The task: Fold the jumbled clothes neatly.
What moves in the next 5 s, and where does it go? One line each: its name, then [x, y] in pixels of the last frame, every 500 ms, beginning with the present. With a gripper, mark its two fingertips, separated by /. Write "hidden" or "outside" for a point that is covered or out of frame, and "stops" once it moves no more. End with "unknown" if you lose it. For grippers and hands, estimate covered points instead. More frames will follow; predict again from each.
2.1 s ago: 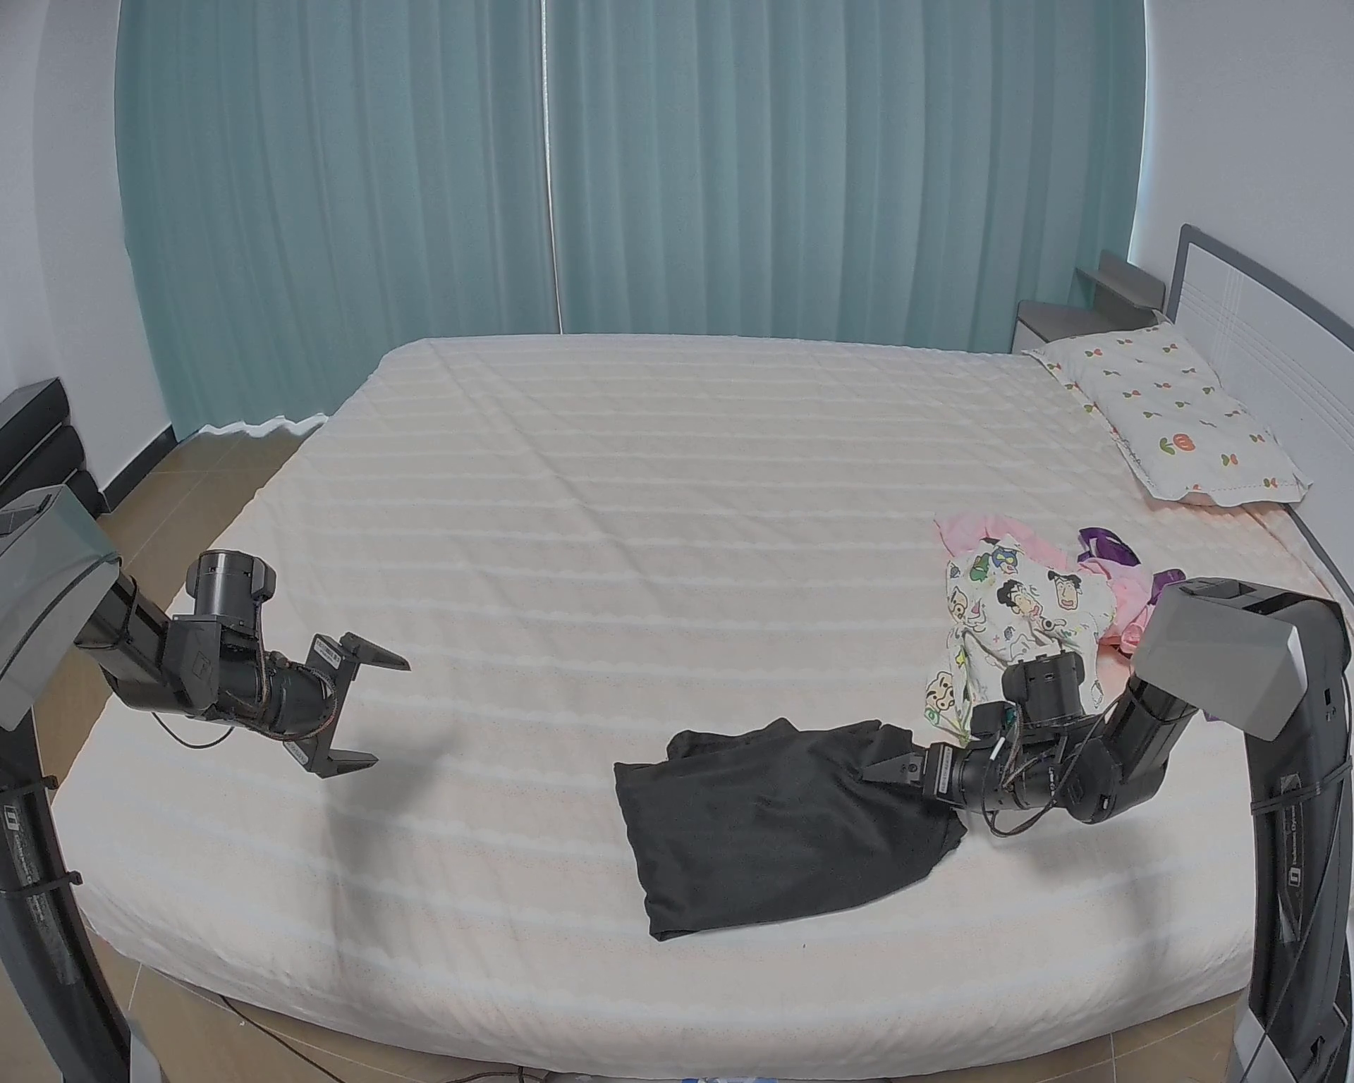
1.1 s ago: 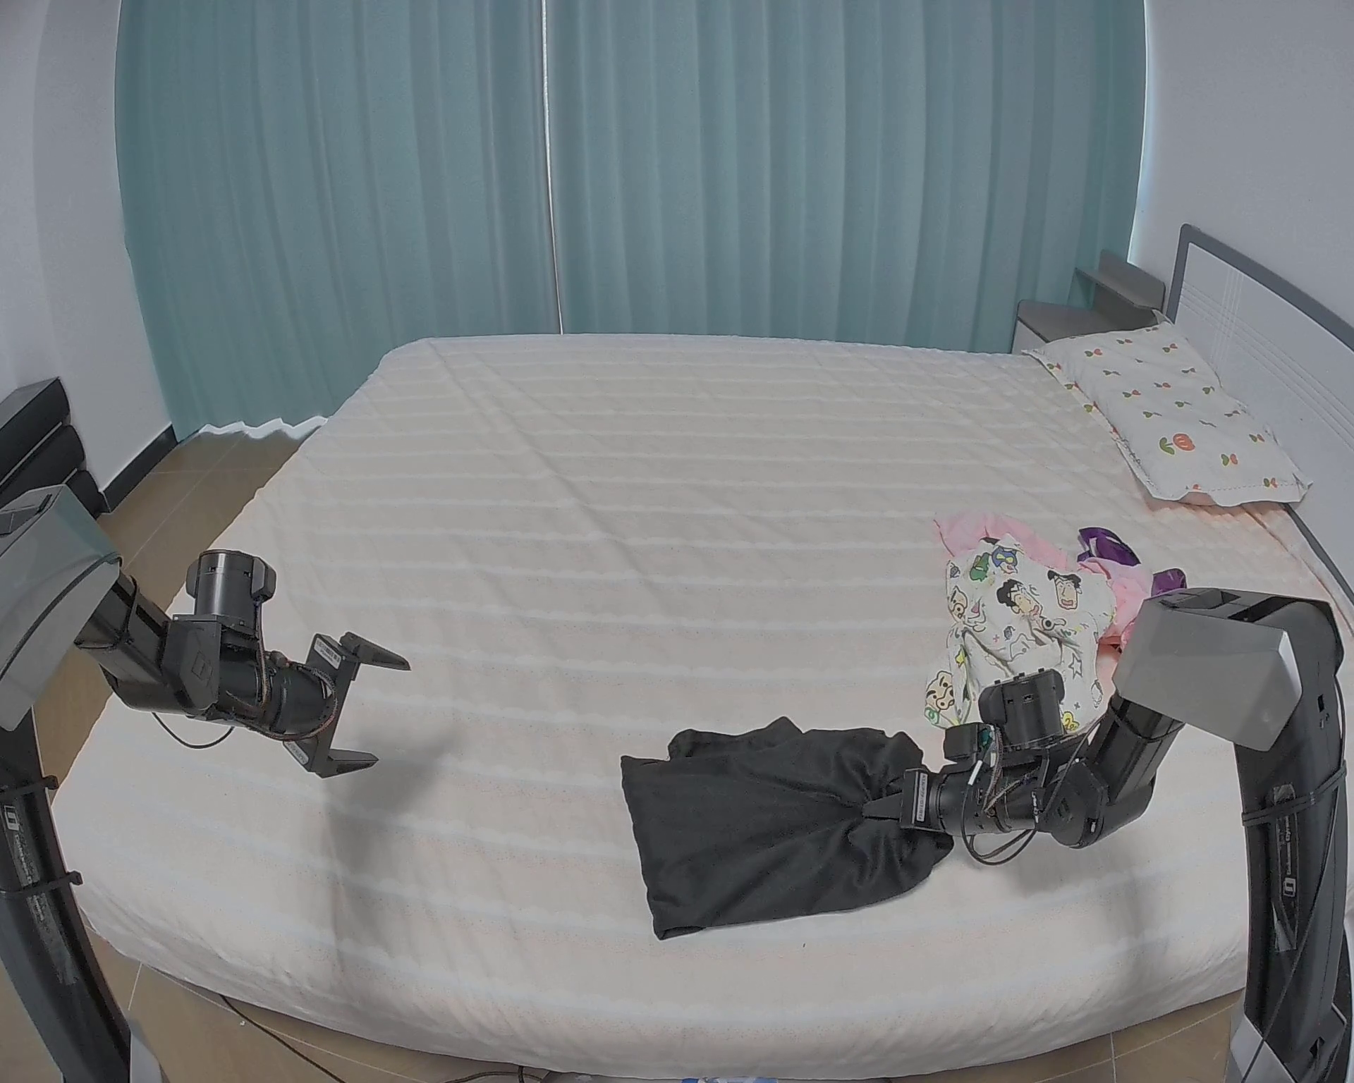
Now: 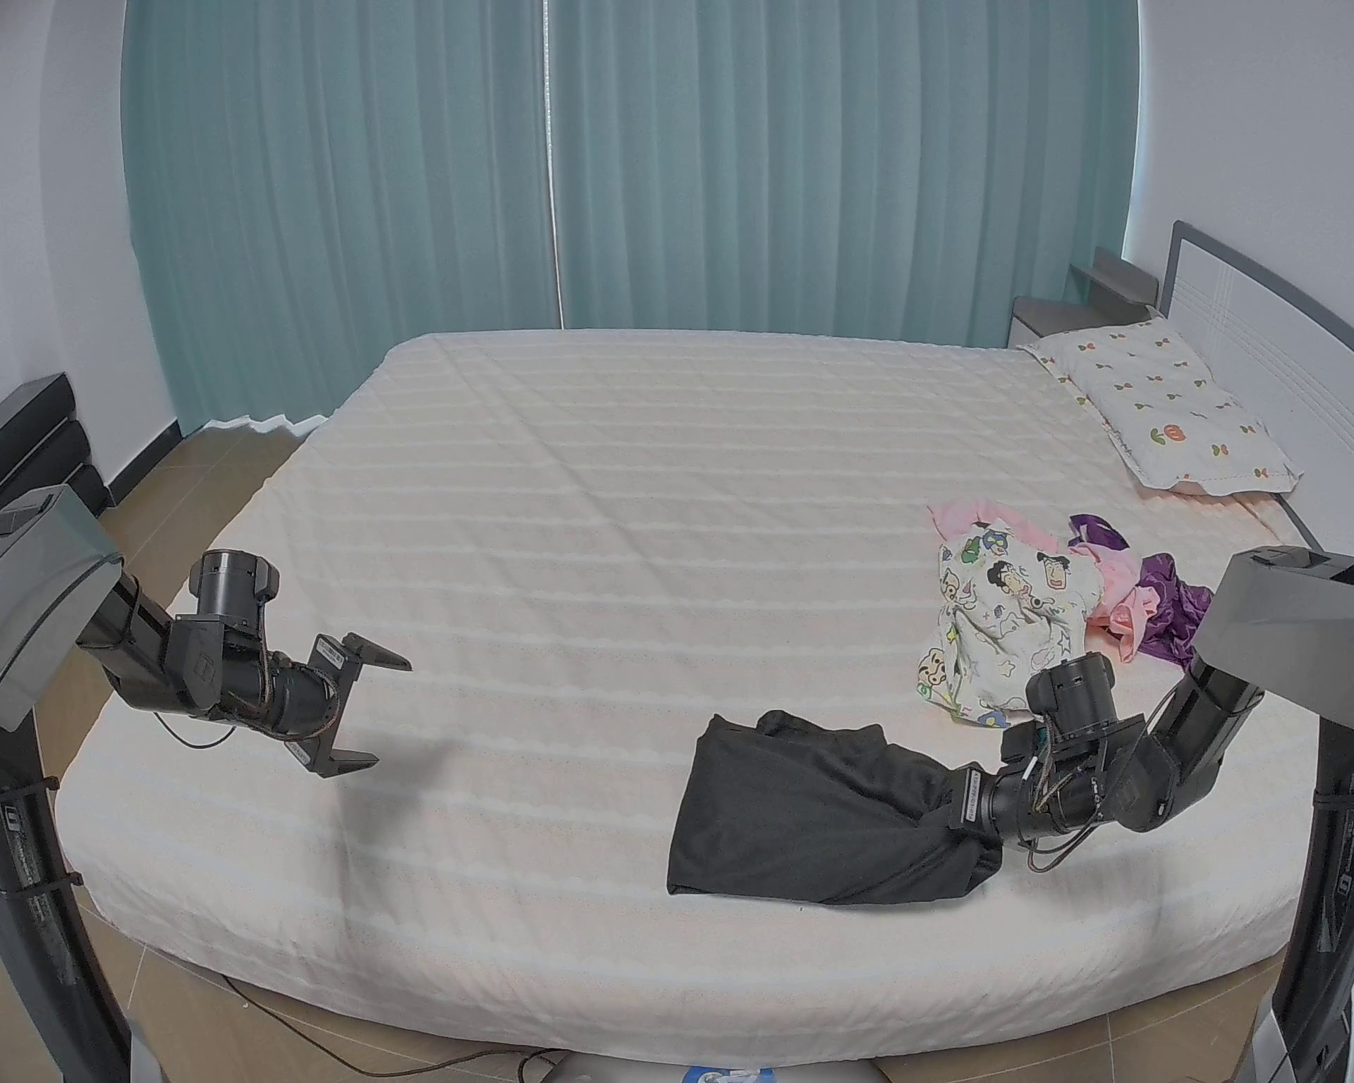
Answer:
black garment: [823, 819] [836, 825] [849, 831] [842, 840] [819, 850] [787, 861] stops
robot's right gripper: [931, 815]/[937, 817] [945, 824]/[951, 826] [961, 825]/[967, 827] [967, 826]/[973, 827] [932, 818]/[999, 831] [927, 791]/[992, 822] [922, 814]/[993, 834] [921, 879]/[985, 868] [926, 921]/[947, 914] [954, 942]/[958, 941] [934, 904]/[999, 889]

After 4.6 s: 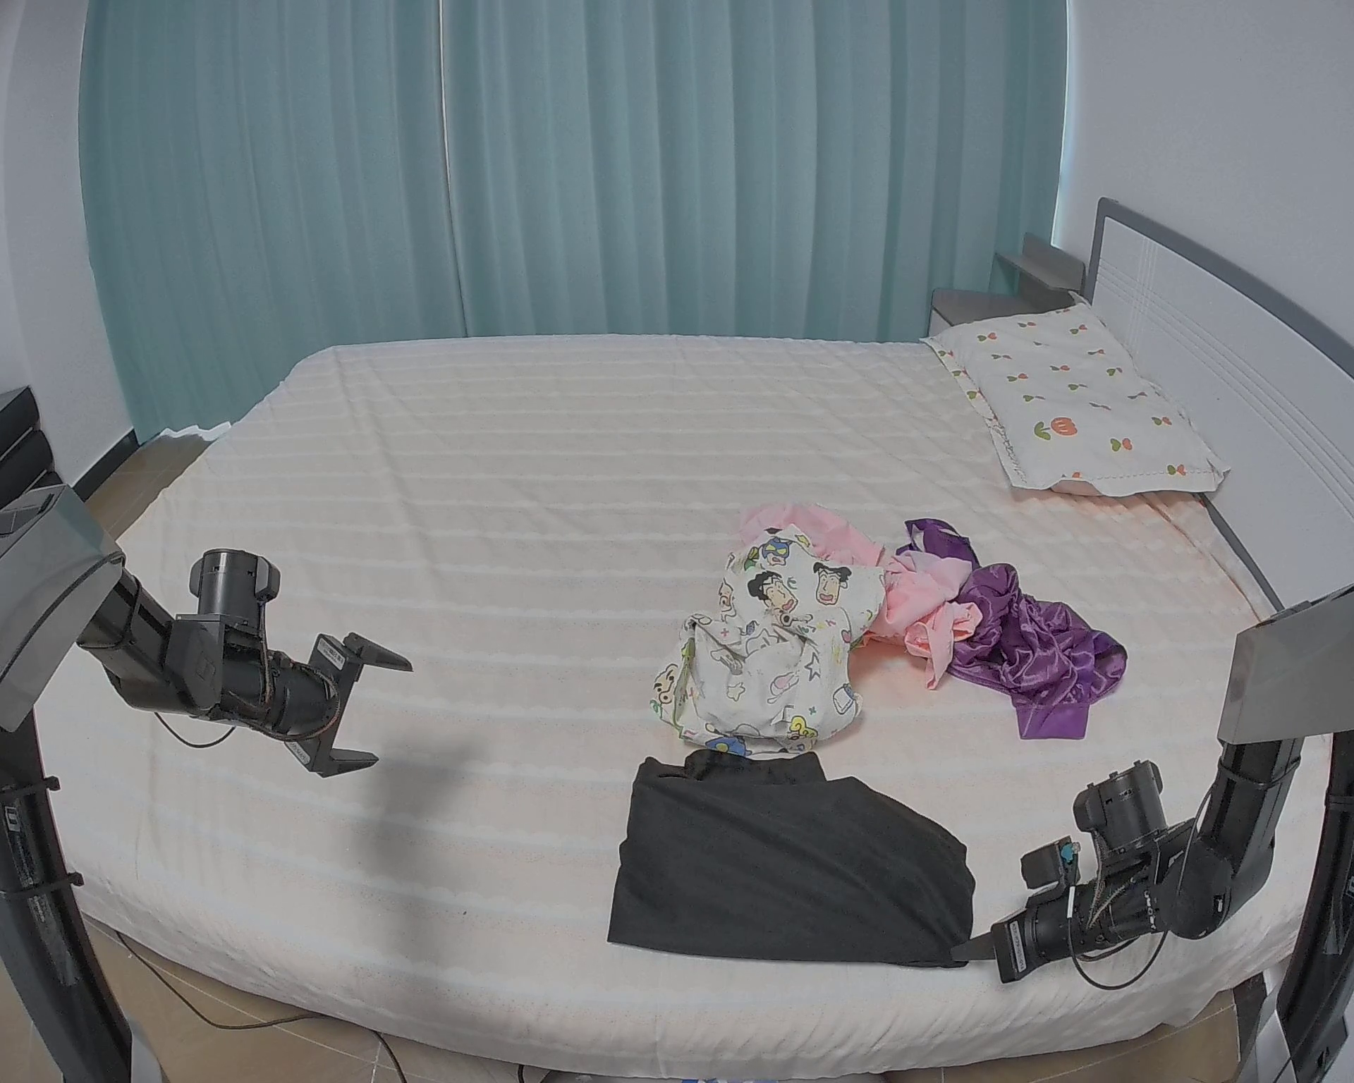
robot's right gripper: [956, 950]/[961, 947] [931, 880]/[996, 876] [885, 794]/[952, 818] [909, 803]/[912, 805] [926, 773]/[929, 774] [901, 752]/[965, 784] [855, 749]/[917, 792] [854, 799]/[924, 823] [865, 784]/[931, 809] [827, 867]/[897, 872] [827, 879]/[898, 878]

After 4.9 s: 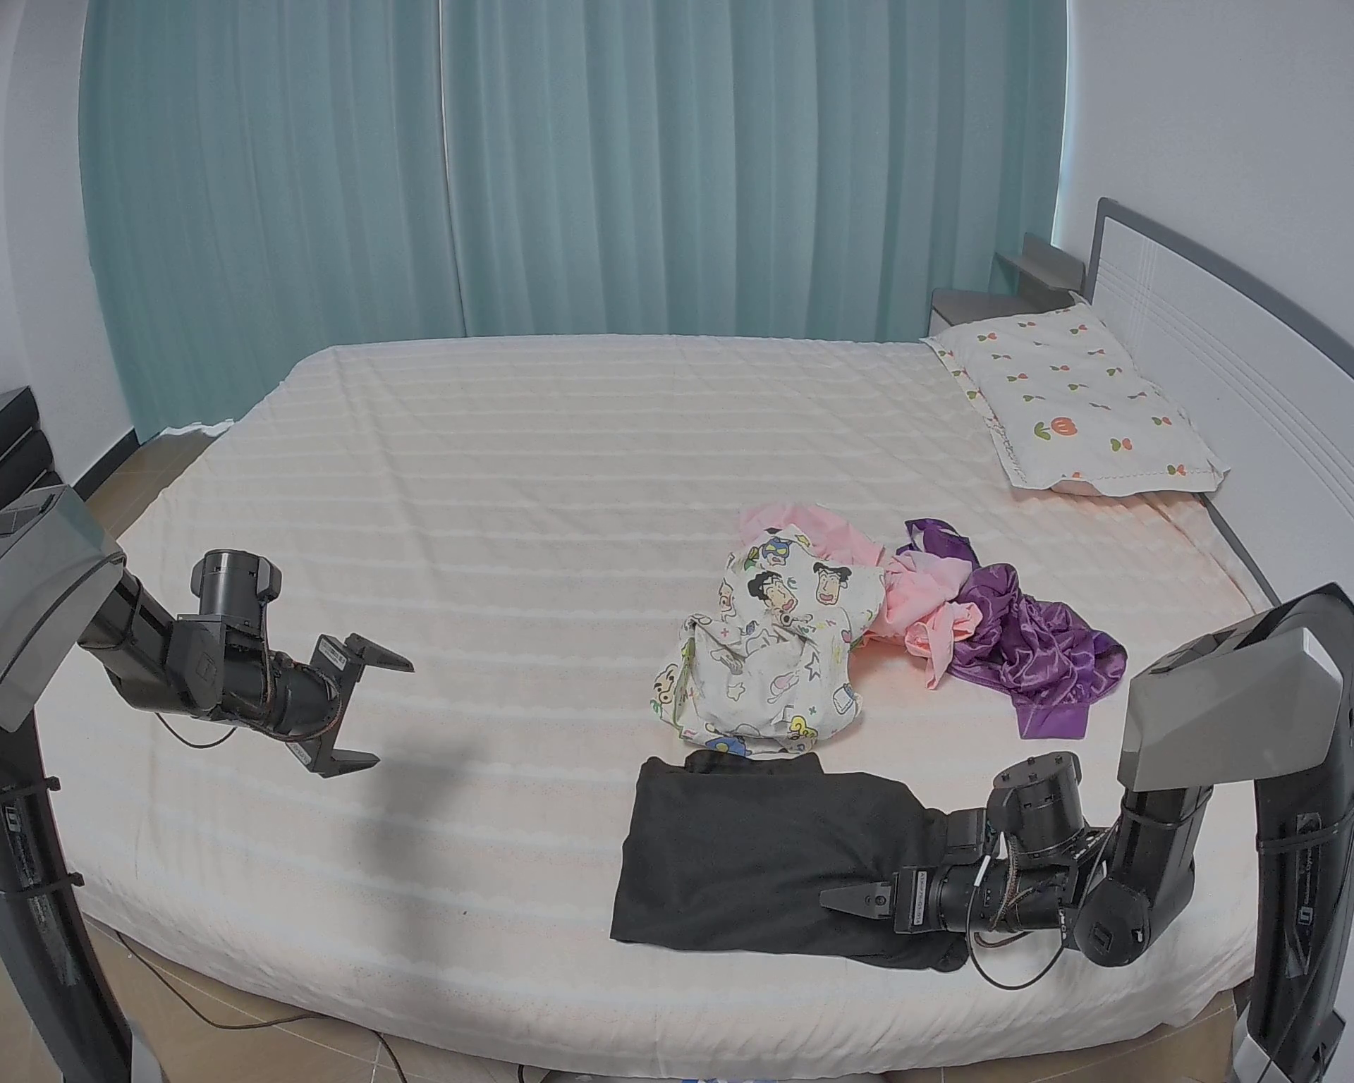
robot's left gripper: [377, 755]/[410, 668] [371, 748]/[405, 658] [282, 696]/[319, 589] [136, 708]/[164, 614] [43, 783]/[91, 764] [71, 903]/[168, 954] stops
robot's right gripper: [826, 886]/[897, 884] [863, 773]/[932, 781] [1010, 663]/[1076, 685] [1177, 698]/[1237, 704] [1258, 856]/[1318, 827] [1274, 909]/[1352, 860] [1264, 921]/[1340, 868] stops

